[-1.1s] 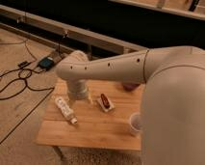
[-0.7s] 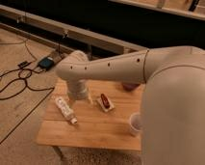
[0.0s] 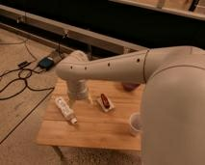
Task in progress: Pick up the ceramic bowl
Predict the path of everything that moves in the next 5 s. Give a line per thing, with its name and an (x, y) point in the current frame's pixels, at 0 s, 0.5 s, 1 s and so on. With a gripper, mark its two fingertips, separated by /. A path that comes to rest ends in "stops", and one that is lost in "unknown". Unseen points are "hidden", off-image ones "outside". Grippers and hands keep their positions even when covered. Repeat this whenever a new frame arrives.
robot's right gripper: (72, 110)/(92, 107) (72, 110)/(92, 107) (72, 110)/(92, 107) (72, 110)/(92, 107) (72, 110)/(92, 107) (72, 110)/(92, 107) (72, 110)/(92, 107) (72, 109)/(92, 107) (87, 102)/(105, 100) (101, 95)/(118, 93) (115, 88)/(132, 88)

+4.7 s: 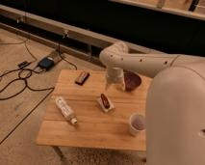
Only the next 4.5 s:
dark purple ceramic bowl: (131, 81) (131, 81) (131, 81) (131, 81) (129, 81) (128, 80) (127, 80) (124, 80) (120, 80) (115, 77)
robot's right gripper: (107, 92)/(124, 91) (121, 86)/(137, 87) (128, 84)/(143, 86) (130, 83)/(145, 86) (130, 84)/(145, 87) (129, 87)/(143, 90) (132, 86)/(137, 87) (131, 86)/(132, 87) (130, 85)/(131, 85) (124, 82)/(125, 82)

